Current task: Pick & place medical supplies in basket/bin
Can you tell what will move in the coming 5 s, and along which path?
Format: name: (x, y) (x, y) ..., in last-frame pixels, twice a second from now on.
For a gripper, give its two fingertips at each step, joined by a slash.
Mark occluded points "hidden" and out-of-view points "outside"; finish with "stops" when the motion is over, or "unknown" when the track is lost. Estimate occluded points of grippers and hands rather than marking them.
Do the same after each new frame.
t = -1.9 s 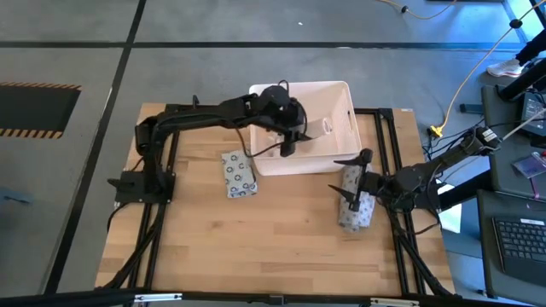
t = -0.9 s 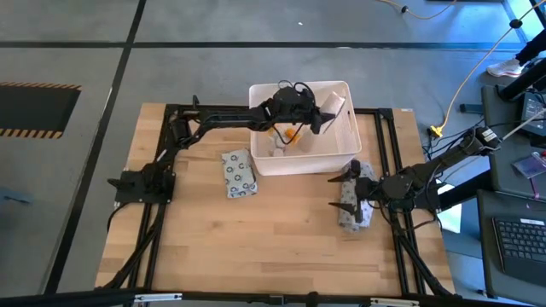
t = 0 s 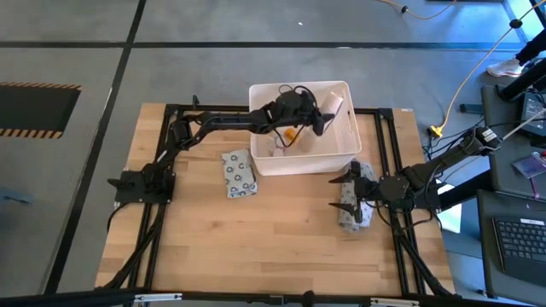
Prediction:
white bandage roll: (320, 123) (319, 126) (321, 139) stops
small grey patterned pouch: (239, 173) (239, 173) (239, 173) (239, 173) (239, 173) (239, 173) (239, 173) (240, 173) (240, 175) (243, 193) (244, 206)
robot's left gripper: (330, 111)/(334, 115) (325, 117)/(330, 121) (324, 119)/(330, 126) (326, 116)/(332, 124) (324, 112)/(319, 119) (264, 121)/(269, 138) (242, 164)/(245, 180) (243, 172)/(246, 186) (236, 168)/(241, 181) (240, 193)/(243, 206) (240, 217)/(239, 232)
robot's right gripper: (329, 204)/(329, 183) (329, 204)/(329, 183) (329, 204)/(329, 183) (329, 204)/(329, 183) (329, 204)/(329, 183) (329, 204)/(329, 183) (329, 204)/(329, 184) (328, 203)/(329, 183) (325, 204)/(325, 183) (309, 210)/(311, 195) (285, 217)/(291, 206)

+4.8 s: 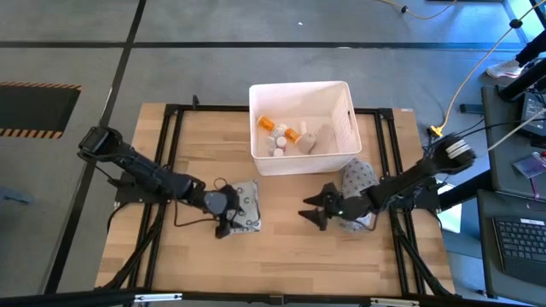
small grey patterned pouch: (244, 206) (244, 206) (244, 206) (246, 208) (249, 212) (249, 214) (256, 227) (258, 223) (261, 220) stops
robot's left gripper: (243, 210)/(243, 225) (221, 201)/(225, 215) (219, 190)/(223, 204) (230, 190)/(232, 204) (232, 193)/(235, 207) (232, 193)/(235, 207) (232, 194)/(235, 209) (231, 195)/(234, 209) (232, 195)/(235, 209) (238, 198)/(241, 212) (243, 199)/(245, 213)
robot's right gripper: (298, 213)/(302, 202) (271, 217)/(279, 208) (258, 207)/(267, 202) (248, 206)/(258, 201) (248, 213)/(259, 208) (253, 217)/(265, 212) (258, 226)/(271, 220) (263, 214)/(275, 206) (266, 213)/(279, 206) (261, 213)/(273, 206) (259, 214)/(268, 207)

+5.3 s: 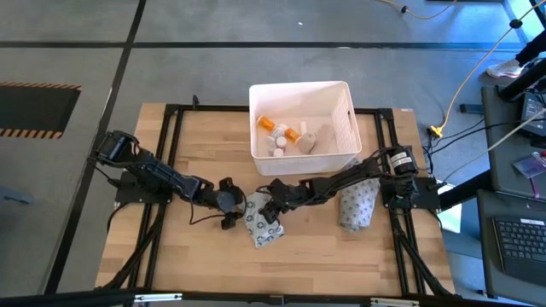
small grey patterned pouch: (262, 219) (256, 221) (257, 226) (256, 227) (250, 223) (262, 181) (284, 141) (294, 128) (291, 127) (290, 141) (287, 147)
robot's left gripper: (243, 198)/(245, 213) (240, 201)/(239, 216) (241, 190)/(238, 206) (239, 190)/(237, 206) (237, 193)/(234, 210) (225, 211)/(216, 225) (221, 208)/(209, 224) (224, 199)/(217, 215) (224, 199)/(216, 215) (223, 199)/(216, 215) (226, 191)/(221, 207)
robot's right gripper: (260, 214)/(266, 209) (259, 218)/(263, 211) (260, 217)/(262, 212) (260, 215)/(260, 214) (253, 214)/(253, 214) (265, 181)/(265, 181) (296, 129)/(296, 129) (307, 113)/(307, 113) (290, 119)/(290, 119) (292, 139)/(292, 139) (288, 149)/(288, 149)

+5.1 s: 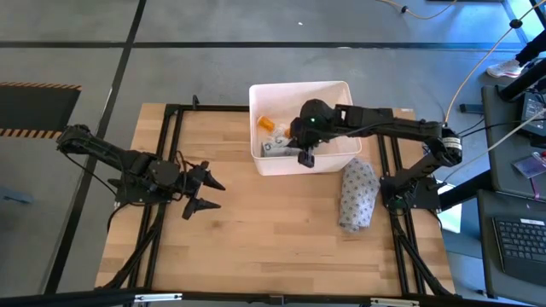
robot's left gripper: (226, 190)/(221, 207) (226, 190)/(221, 207) (226, 190)/(221, 206) (226, 190)/(221, 206) (224, 179)/(221, 196) (206, 151)/(208, 168) (207, 153)/(208, 169) (211, 151)/(214, 166) (216, 154)/(218, 168) stops
robot's right gripper: (289, 147)/(289, 147) (285, 153)/(285, 153) (285, 154)/(285, 153) (286, 156)/(287, 152) (298, 142)/(300, 136) (325, 178)/(326, 171) (339, 190)/(337, 184) (344, 191)/(342, 185) (345, 186)/(344, 180) stops

